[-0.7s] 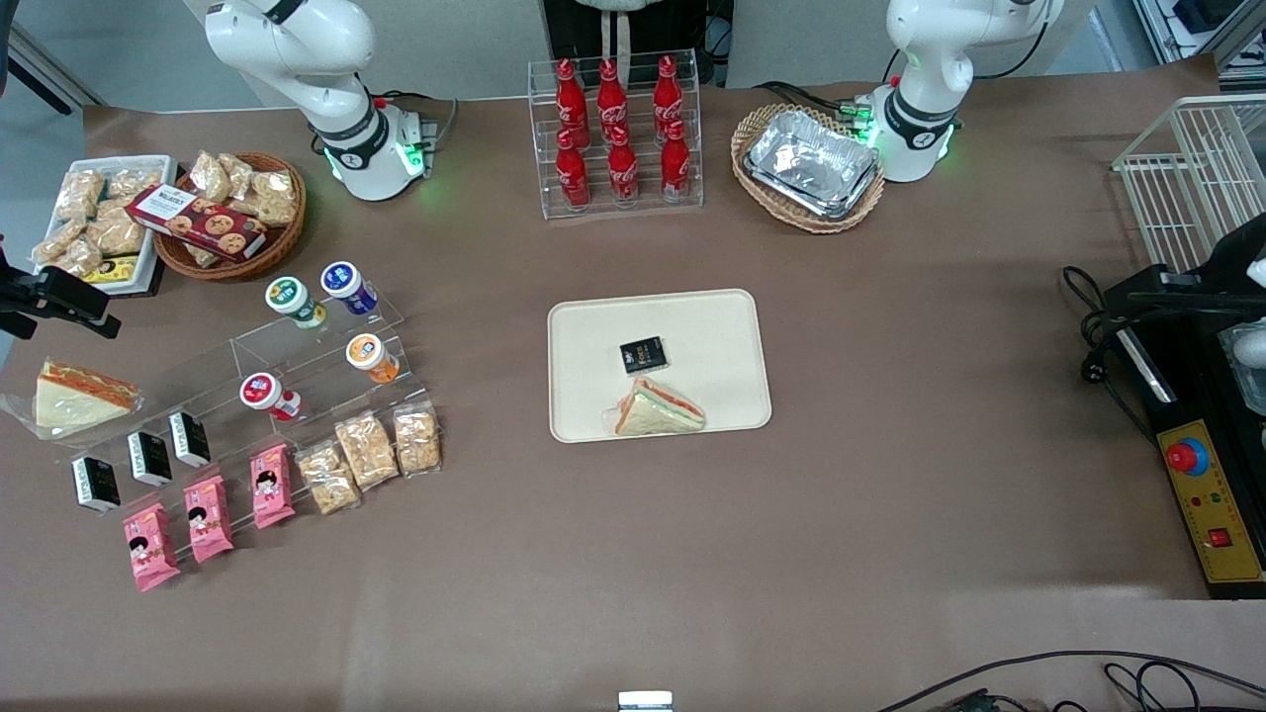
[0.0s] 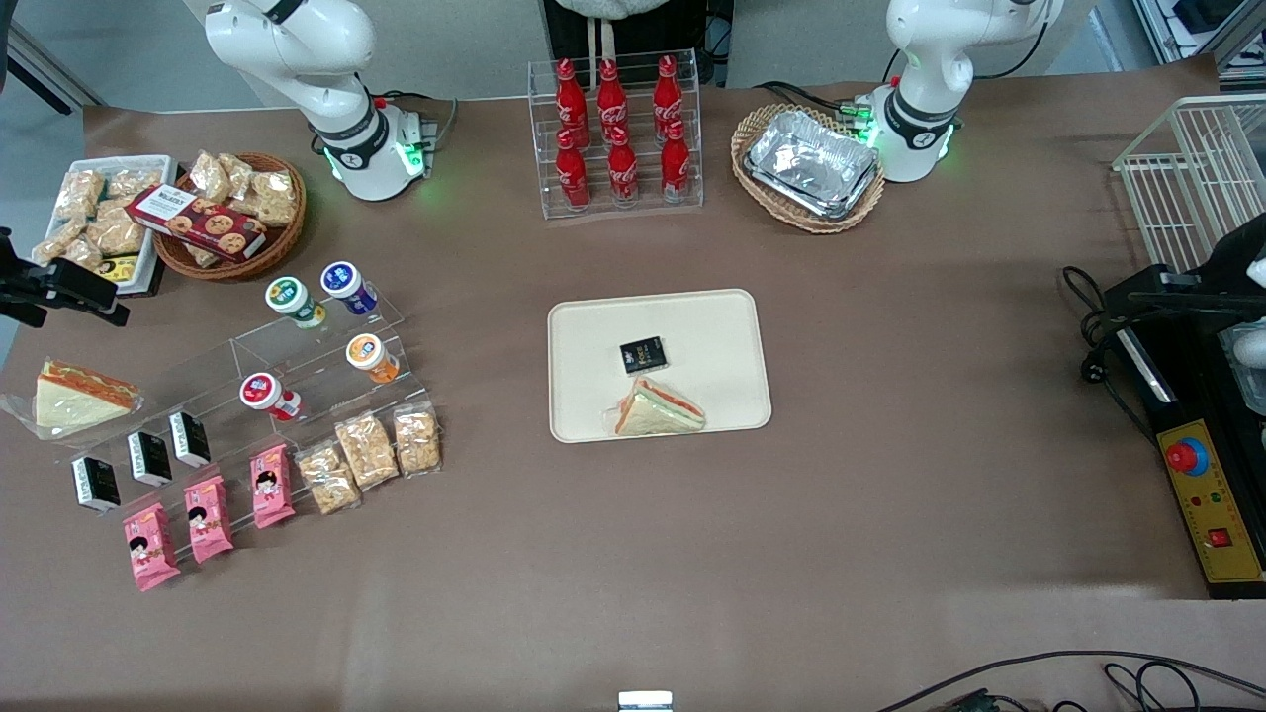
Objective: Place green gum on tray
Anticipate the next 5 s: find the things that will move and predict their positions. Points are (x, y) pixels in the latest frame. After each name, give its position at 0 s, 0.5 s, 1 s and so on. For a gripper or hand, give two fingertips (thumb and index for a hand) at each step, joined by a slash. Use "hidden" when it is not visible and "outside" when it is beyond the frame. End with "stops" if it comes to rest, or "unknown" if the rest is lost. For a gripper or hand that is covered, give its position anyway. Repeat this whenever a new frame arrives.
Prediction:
gripper: (52, 322)/(127, 320) (103, 289)/(172, 285) (171, 246)/(236, 239) (194, 260)/(256, 254) (225, 288)/(282, 284) (252, 299)/(306, 295) (261, 294)/(314, 290) (265, 296)/(317, 292) (266, 296)/(317, 293) (270, 297)/(316, 294) (280, 297)/(313, 295)

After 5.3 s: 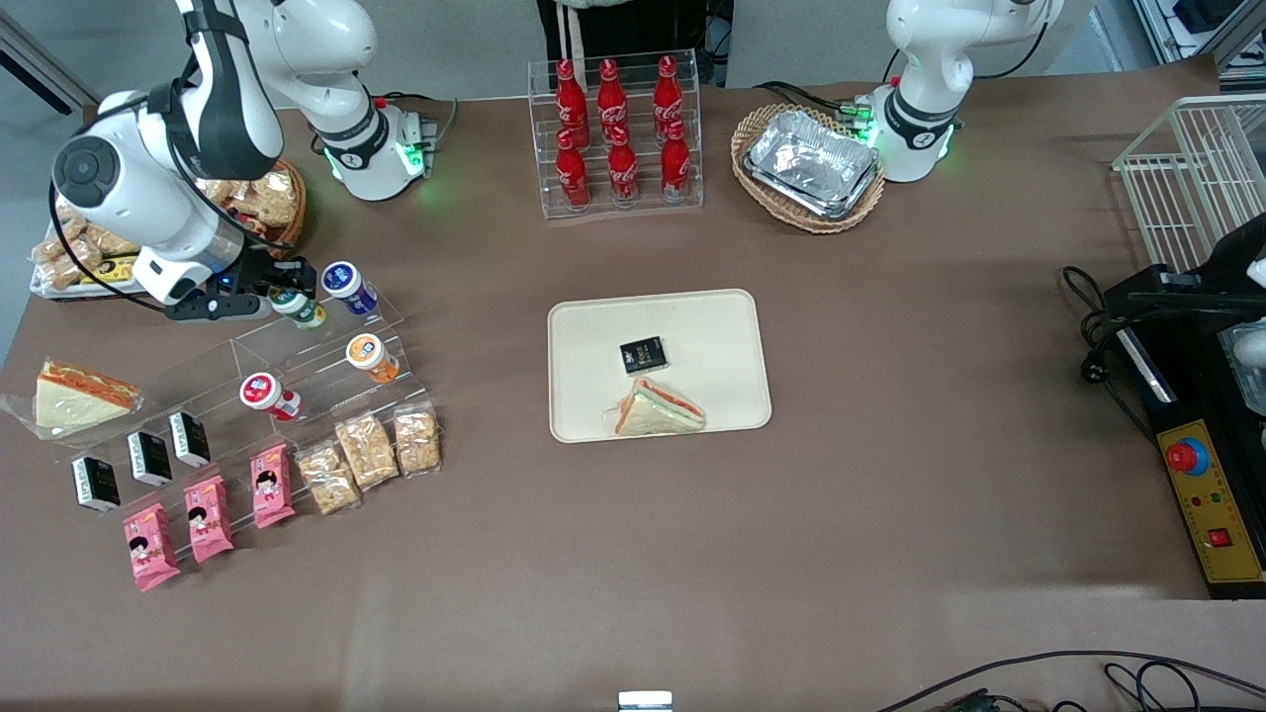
green gum bottle: (295, 303) (266, 254) (284, 216) (439, 218) hidden hidden hidden hidden (578, 311) stops
person's hand: outside outside (611, 58)/(603, 73) (625, 51)/(634, 63) (634, 39)/(640, 51) (616, 41)/(622, 53) (621, 37)/(627, 48) (631, 32)/(637, 43) (636, 28)/(642, 38) (615, 33)/(622, 44) (589, 43)/(591, 57)
gripper: (279, 298)/(312, 295) (212, 255)/(253, 250) (258, 197)/(304, 192) (465, 213)/(507, 214) (557, 279)/(592, 279) (572, 299)/(603, 299) (571, 301)/(604, 303) (566, 299)/(614, 302) (518, 282)/(575, 287) (368, 323)/(437, 317) (176, 336)/(253, 325)

